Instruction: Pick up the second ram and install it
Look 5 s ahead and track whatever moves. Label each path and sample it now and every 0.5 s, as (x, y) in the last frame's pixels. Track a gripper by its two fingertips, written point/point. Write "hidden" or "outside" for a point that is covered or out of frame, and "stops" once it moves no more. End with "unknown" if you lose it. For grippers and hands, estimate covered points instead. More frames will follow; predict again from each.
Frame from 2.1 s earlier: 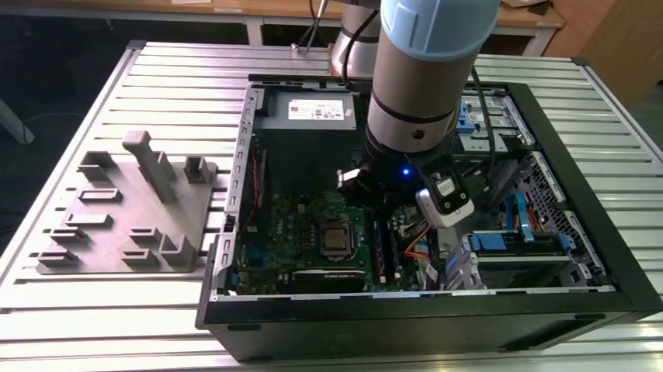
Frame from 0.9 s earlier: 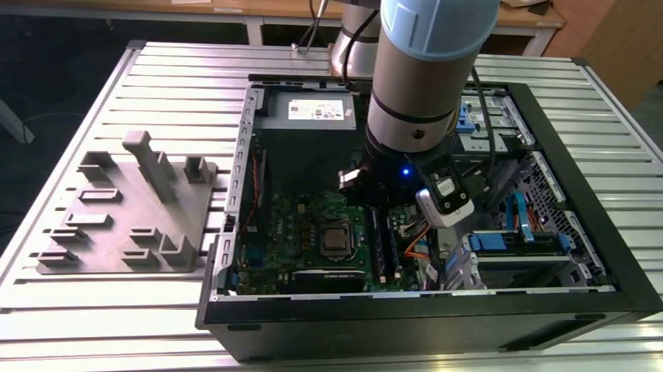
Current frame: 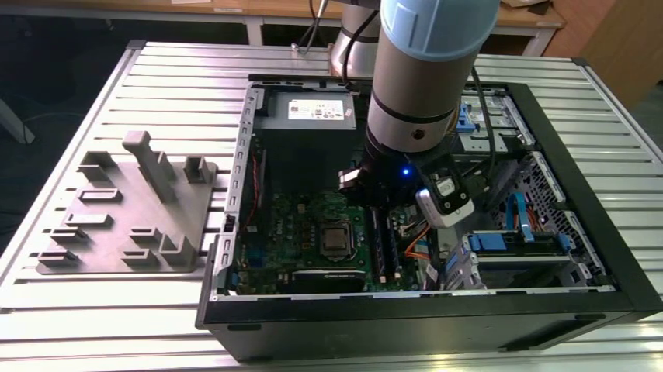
gripper: (383, 220)/(383, 220) (383, 220)/(383, 220) (383, 219)/(383, 219) (383, 216)/(383, 216) (382, 211)/(382, 211) (381, 206)/(381, 206) (380, 203)/(380, 203) stops

